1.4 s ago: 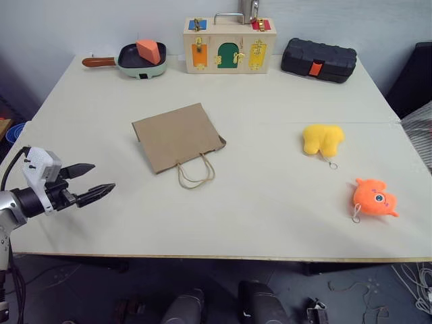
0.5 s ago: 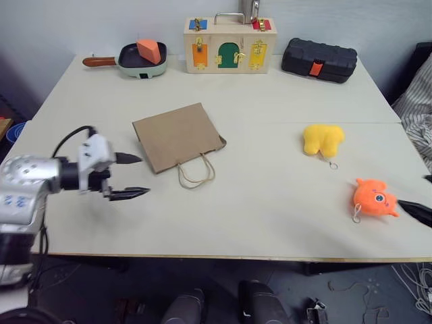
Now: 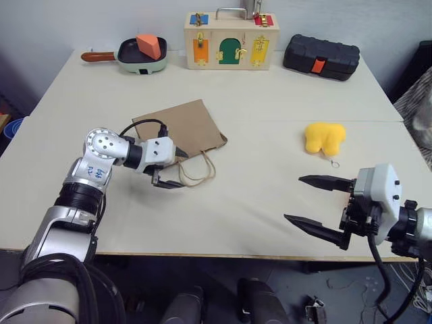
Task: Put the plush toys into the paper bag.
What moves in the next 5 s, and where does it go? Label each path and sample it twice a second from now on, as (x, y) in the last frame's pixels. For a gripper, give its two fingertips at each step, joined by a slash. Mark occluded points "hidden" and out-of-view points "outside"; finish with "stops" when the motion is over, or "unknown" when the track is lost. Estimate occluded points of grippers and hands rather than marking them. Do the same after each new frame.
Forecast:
brown paper bag: (179, 138) (183, 137) (188, 136) (198, 143) (208, 150) (218, 157) (215, 160) (210, 162) (209, 158) (209, 152) (208, 152)
yellow plush toy: (323, 139) (323, 139) (323, 139) (322, 138) (318, 136) (315, 133) (312, 133) (308, 132) stops
orange plush toy: (375, 198) (375, 198) (375, 198) (373, 196) (370, 193) (367, 190) (364, 188) (360, 185) stops
left gripper: (188, 157)/(185, 186) (197, 154)/(196, 172) (206, 151)/(207, 158) (219, 138)/(221, 140) (230, 125)/(231, 128) (240, 113)/(241, 116) (246, 113)/(247, 116) (251, 122)/(252, 125) (244, 108)/(244, 112) (234, 89)/(234, 93) (232, 93)/(233, 97)
right gripper: (298, 179)/(283, 215) (293, 176)/(279, 210) (288, 173)/(274, 205) (267, 172)/(259, 189) (244, 167)/(239, 179) (221, 162)/(218, 168) (213, 162)/(212, 169) (203, 156)/(203, 168) (201, 152)/(201, 162) (201, 149)/(202, 156) (214, 151)/(214, 155)

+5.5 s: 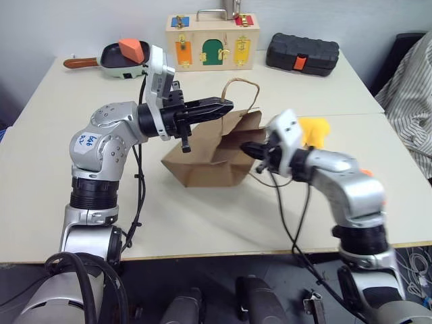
brown paper bag: (214, 150) (219, 151) (223, 151) (221, 150) (222, 151) (216, 149) (199, 141) (193, 118) (204, 141) (212, 150) (218, 149)
yellow plush toy: (307, 132) (311, 132) (314, 133) (322, 120) (280, 144) (250, 152) (225, 137) (215, 130) (220, 143) (222, 151) (225, 152)
right gripper: (240, 145)/(240, 148) (280, 130)/(281, 139) (308, 124)/(311, 134) (320, 114)/(322, 121) (278, 139)/(280, 144) (245, 148)/(247, 155) (216, 133)/(215, 143) (207, 124)/(203, 139) (216, 133)/(205, 154) (256, 150)/(245, 170) (342, 179)/(344, 192)

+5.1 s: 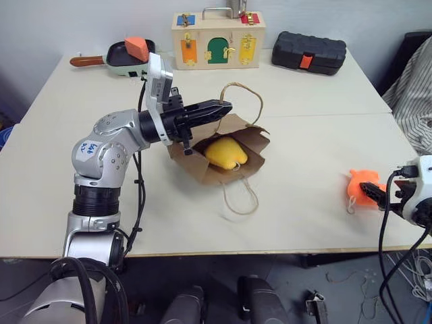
brown paper bag: (219, 149) (221, 153) (225, 151) (219, 153) (214, 153) (219, 155) (220, 154) (231, 149) (253, 141) (240, 143) (241, 143)
yellow plush toy: (225, 153) (226, 158) (230, 154) (233, 157) (233, 158) (236, 160) (237, 159) (247, 153) (267, 139) (252, 140) (252, 140)
orange plush toy: (367, 188) (363, 187) (254, 159) (232, 151) (228, 151) (226, 152) (225, 151) (230, 148) (243, 142) (233, 143) (233, 141)
left gripper: (232, 104)/(232, 107) (231, 104)/(232, 107) (236, 99)/(237, 103) (244, 102)/(245, 105) (240, 102)/(241, 106) (239, 102)/(240, 105) (239, 101)/(240, 105) (238, 93)/(239, 97) (236, 84)/(238, 87) (210, 99)/(216, 110) (185, 107)/(197, 131)
right gripper: (360, 184)/(364, 196) (360, 183)/(362, 190) (254, 155)/(257, 160) (227, 136)/(223, 144) (235, 142)/(220, 155) (285, 190)/(267, 196) (279, 195)/(277, 196) (288, 153)/(286, 156) (303, 99)/(300, 103) (306, 118)/(301, 124) (312, 126)/(305, 135)

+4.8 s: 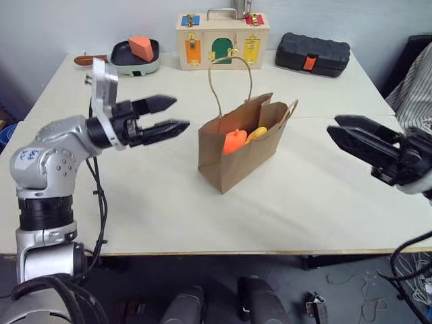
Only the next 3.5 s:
brown paper bag: (240, 143) (241, 142) (240, 140) (250, 144) (260, 147) (275, 165) (277, 182) (278, 188)
orange plush toy: (233, 143) (232, 139) (231, 133) hidden hidden hidden (270, 180) (270, 180)
left gripper: (177, 100)/(190, 123) (196, 119)/(208, 143) (215, 136)/(225, 162) (221, 139)/(228, 157) (227, 143)/(230, 152) (227, 151)/(228, 157) (194, 159)/(192, 179) (151, 151)/(147, 182)
right gripper: (334, 117)/(327, 129) (278, 138)/(273, 144) (232, 155)/(229, 157) (256, 159)/(253, 163) (281, 163)/(276, 169) (332, 178)/(323, 197) (367, 171)/(358, 204) (385, 163)/(379, 201)

